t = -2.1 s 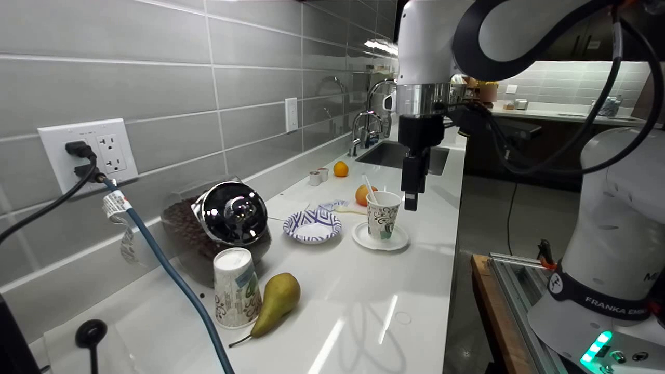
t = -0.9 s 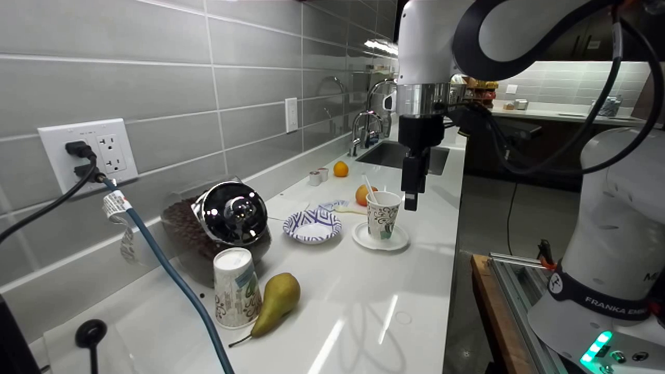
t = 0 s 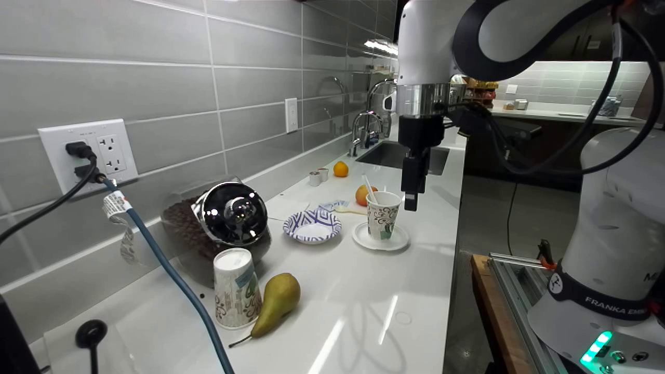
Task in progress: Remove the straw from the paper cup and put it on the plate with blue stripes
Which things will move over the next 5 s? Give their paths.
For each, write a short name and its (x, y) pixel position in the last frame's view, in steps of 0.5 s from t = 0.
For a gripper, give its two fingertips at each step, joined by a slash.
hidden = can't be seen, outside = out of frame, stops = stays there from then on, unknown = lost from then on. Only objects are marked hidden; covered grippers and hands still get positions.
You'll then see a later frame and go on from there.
gripper: (418, 192)/(410, 209) (418, 192)/(410, 209) (422, 178)/(410, 193) (405, 152)/(391, 165) (386, 154)/(371, 165) (377, 153)/(361, 163) (371, 168)/(354, 179) (368, 180)/(357, 188) (366, 181)/(358, 186) (363, 183)/(361, 185) (362, 179)/(360, 179)

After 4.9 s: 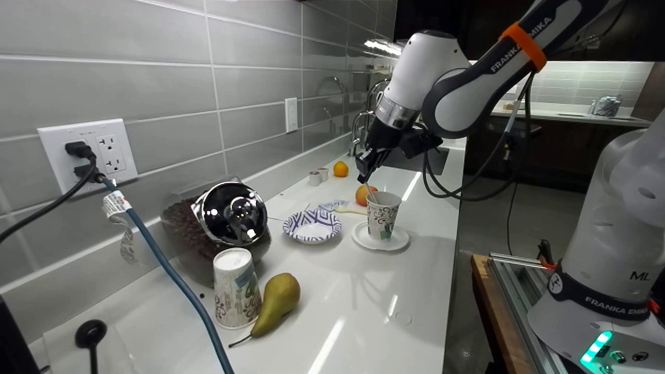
white wrapped straw: (376, 201) (374, 184) (379, 165) (373, 143) (357, 151) (341, 160) (327, 175) (321, 179) (321, 180) (322, 180) (319, 187)
gripper: (362, 180)/(360, 181) (362, 162)/(360, 163) (368, 137)/(366, 137) (364, 113)/(362, 113) (345, 123)/(343, 123) (331, 132)/(330, 132) (316, 147)/(315, 148) (309, 152)/(308, 152) (310, 146)/(308, 146) (310, 148)/(309, 147) (313, 160)/(312, 159)

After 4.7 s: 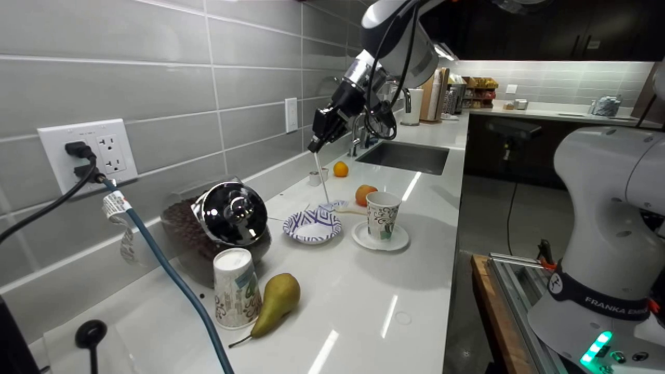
white wrapped straw: (322, 180) (318, 191) (313, 202) (310, 214) (304, 215) (299, 215) (299, 217) (302, 218) (306, 220) (302, 229) (301, 230)
gripper: (313, 152)/(311, 151) (311, 164)/(309, 163) (307, 180)/(306, 179) (304, 197)/(303, 196) (300, 197)/(298, 196) (295, 196)/(294, 194) (296, 201)/(295, 200) (298, 204)/(296, 202) (301, 205)/(300, 204) (314, 213)/(304, 203) (323, 193)/(306, 180)

